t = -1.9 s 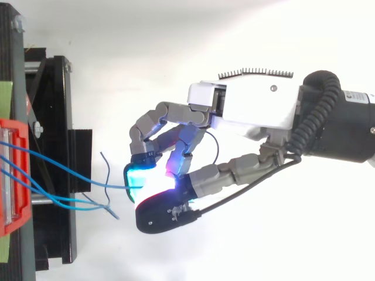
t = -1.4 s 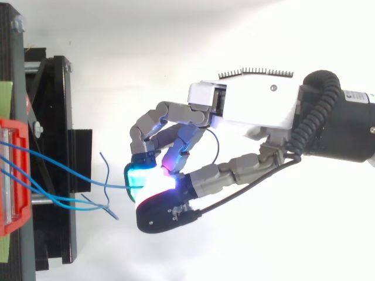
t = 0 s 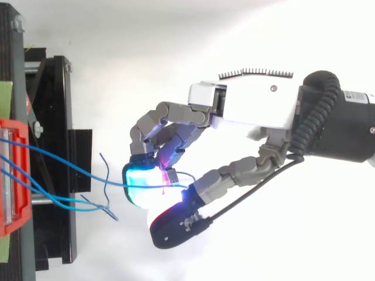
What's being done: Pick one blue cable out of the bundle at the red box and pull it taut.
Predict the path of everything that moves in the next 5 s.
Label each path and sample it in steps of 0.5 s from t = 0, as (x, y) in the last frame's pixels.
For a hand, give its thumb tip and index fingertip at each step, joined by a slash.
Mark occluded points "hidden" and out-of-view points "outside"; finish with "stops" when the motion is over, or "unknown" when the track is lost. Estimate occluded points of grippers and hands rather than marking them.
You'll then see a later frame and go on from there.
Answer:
robot hand: (153, 233)/(138, 203) (147, 227)/(136, 202) (139, 215)/(134, 200) (137, 209)/(133, 199) (138, 210)/(134, 200) (131, 192)/(131, 198) (137, 206)/(131, 196) (140, 210)/(135, 198) (140, 210)/(136, 198) (141, 210)/(138, 197) (143, 210)/(140, 196)

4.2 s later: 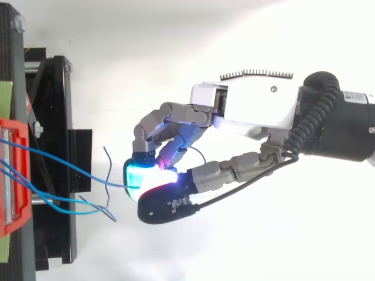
blue cable: (122, 186) (124, 187) (126, 187) (127, 186) (128, 190) (133, 208) (135, 216) stops
robot hand: (141, 210)/(137, 198) (142, 210)/(138, 197) (143, 210)/(140, 196) (145, 208)/(142, 195) (148, 211)/(145, 198) (160, 228)/(154, 216) (164, 235)/(156, 223) stops

